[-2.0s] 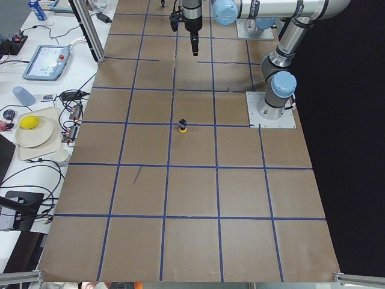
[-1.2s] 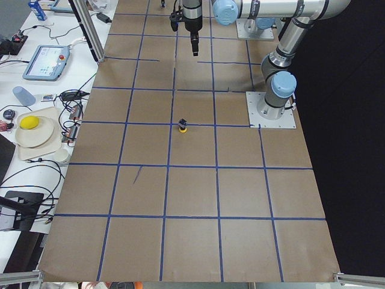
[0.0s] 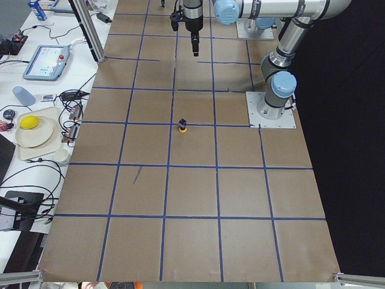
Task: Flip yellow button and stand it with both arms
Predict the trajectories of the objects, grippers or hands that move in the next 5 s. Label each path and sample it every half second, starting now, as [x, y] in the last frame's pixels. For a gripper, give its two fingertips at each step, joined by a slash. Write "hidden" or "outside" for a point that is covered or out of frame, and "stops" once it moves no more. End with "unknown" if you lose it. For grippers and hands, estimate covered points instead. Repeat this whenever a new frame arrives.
gripper: [196, 57]/[196, 52] [190, 74]/[187, 71] [187, 93]/[181, 90] [184, 112]/[177, 109] [183, 126]/[174, 124] [183, 125]/[176, 124] [184, 125]/[178, 124] [183, 104]/[177, 103] [181, 73]/[176, 72] [179, 42]/[175, 42] [182, 28]/[178, 28]

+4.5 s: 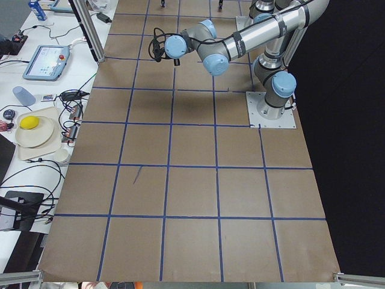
gripper: [179, 43]/[175, 43] [182, 29]/[177, 29] [185, 15]/[180, 15] [188, 2]/[182, 2] [192, 1]/[186, 1] [192, 1]/[186, 1] [193, 1]/[185, 1] [194, 1]/[184, 1] [193, 1]/[183, 1] [190, 2]/[182, 2] [188, 6]/[181, 6]

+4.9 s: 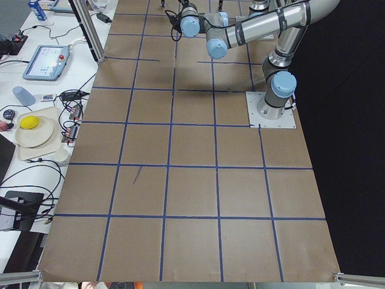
gripper: [188, 2]/[181, 2] [188, 24]/[183, 22] [187, 45]/[185, 42] [188, 64]/[187, 59] [191, 61]/[190, 56] [195, 57]/[193, 52] [196, 56]/[193, 52] [196, 56]/[194, 51] [197, 55]/[194, 50] stops

